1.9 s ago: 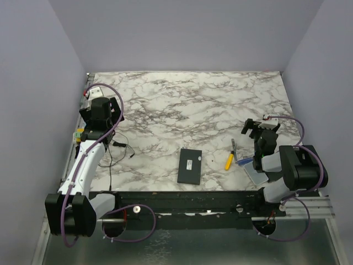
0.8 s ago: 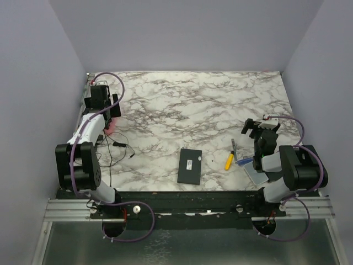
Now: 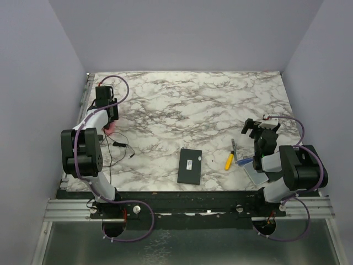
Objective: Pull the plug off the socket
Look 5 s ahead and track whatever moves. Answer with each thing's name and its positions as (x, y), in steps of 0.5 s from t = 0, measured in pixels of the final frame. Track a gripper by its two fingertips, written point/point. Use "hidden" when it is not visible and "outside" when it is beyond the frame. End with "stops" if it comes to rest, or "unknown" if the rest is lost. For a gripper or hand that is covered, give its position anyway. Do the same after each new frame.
pink triangular socket: (109, 121) (113, 122) (125, 121) (142, 121) (158, 123) (172, 129) (178, 133) stops
black power adapter with cord: (106, 125) (111, 125) (123, 124) (139, 124) (154, 127) (167, 131) (172, 135) stops
robot's left gripper: (105, 117)/(113, 117) (109, 116)/(114, 116) (124, 115)/(129, 115) (142, 115)/(146, 116) (159, 119)/(163, 121) (174, 126)/(177, 129) (180, 130)/(183, 134) (177, 127)/(187, 136) (159, 125)/(172, 126) (163, 135)/(175, 134) (165, 138)/(176, 136)
robot's right gripper: (247, 120)/(266, 123) (247, 120)/(266, 123) (247, 120)/(266, 123) (247, 120)/(266, 123) (248, 120)/(266, 123) (248, 120)/(266, 123) (250, 117)/(268, 121) (244, 100)/(262, 103) (211, 119)/(225, 116) (189, 129)/(202, 122) (184, 131)/(196, 123)

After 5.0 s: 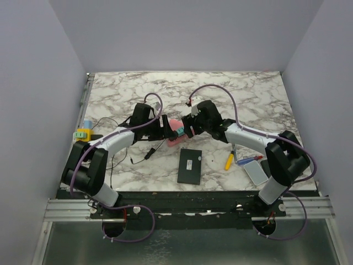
pink triangular socket: (178, 132) (177, 132) (176, 130) (177, 131) (182, 135) (187, 139) (189, 141) (191, 141) (191, 141) stops
white plug: (188, 128) (187, 127) hidden hidden hidden hidden hidden (201, 136) hidden hidden hidden
teal plug: (180, 131) (180, 130) (180, 127) hidden hidden (195, 139) (196, 139) hidden (197, 140) hidden (193, 137)
black power adapter with cord: (173, 135) (173, 135) (174, 132) (175, 134) (180, 137) (184, 141) (186, 142) stops
robot's left gripper: (165, 138)/(175, 136) (170, 134)/(177, 132) (174, 129)/(179, 130) (177, 127)/(186, 131) (179, 128)/(185, 132) (188, 137)/(191, 141) (186, 135)/(194, 146) (188, 132)/(196, 142) (187, 134)/(194, 142) (190, 139)/(196, 144) (184, 135)/(193, 141)
robot's right gripper: (184, 131)/(196, 123) (185, 134)/(195, 127) (185, 131)/(196, 124) (188, 131)/(199, 125) (194, 134)/(205, 129) (197, 134)/(208, 129) (201, 137)/(213, 134) (198, 134)/(209, 140) (195, 134)/(205, 141) (196, 132)/(202, 136) (193, 127)/(201, 131)

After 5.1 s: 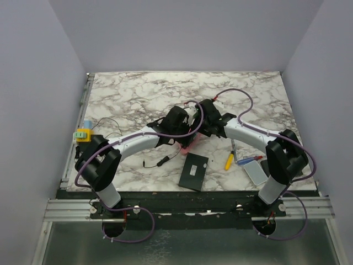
robot's right gripper: (192, 127)/(201, 131) (193, 128)/(199, 131) (193, 127)/(198, 130) (191, 126)/(196, 128) (192, 125)/(197, 127) (192, 125)/(197, 127) (192, 125)/(196, 128) (192, 125)/(197, 127) (193, 123)/(198, 126) (192, 123)/(196, 126) (190, 121)/(195, 124)

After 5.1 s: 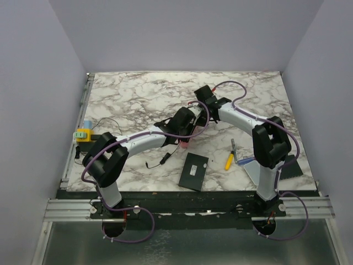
pink triangular socket: (187, 134) (184, 136) (181, 134) (180, 131) (176, 131) (176, 131) (175, 133) stops
white plug: hidden hidden (190, 124) (187, 122) (185, 122) (183, 123) (182, 125) stops
black power adapter with cord: (185, 139) (184, 140) (187, 141) (187, 141) (186, 141) (186, 142) (186, 143) stops
robot's left gripper: (186, 134)/(190, 137) (181, 127)/(195, 136) (161, 118)/(176, 122) (168, 124)/(179, 126) (171, 125)/(178, 126) (171, 126)/(178, 127) (174, 129)/(177, 129) stops
robot's right gripper: (190, 121)/(195, 124) (187, 122)/(191, 124) (189, 123)/(193, 124) (186, 120)/(190, 121) (183, 121)/(187, 121) (181, 121)/(185, 120) (181, 124)/(185, 123) (180, 126)/(184, 124) stops

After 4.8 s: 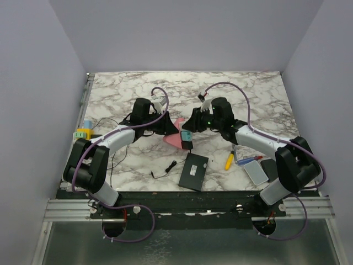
white plug: (184, 126) (182, 128) (182, 129) (184, 128) (184, 128) (183, 129) (183, 129) (184, 128) (184, 126) (194, 125) (216, 126)
robot's right gripper: (183, 126)/(186, 125) (179, 129)/(184, 127) (179, 129)/(184, 127) (182, 128)/(186, 127) (183, 128)/(186, 127) (182, 130)/(186, 128) (181, 130)/(185, 128) (182, 128)/(186, 127) (180, 128)/(184, 126) (189, 118)/(194, 117) (228, 119)/(232, 120)

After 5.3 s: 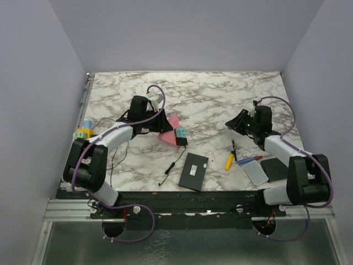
robot's right gripper: (227, 124)/(231, 126) (227, 126)/(230, 128) (226, 124)/(233, 129) (228, 120)/(240, 126) (221, 118)/(232, 119) (195, 131)/(204, 128) (177, 137)/(186, 134) (177, 133)/(184, 131) (177, 132)/(182, 131) stops

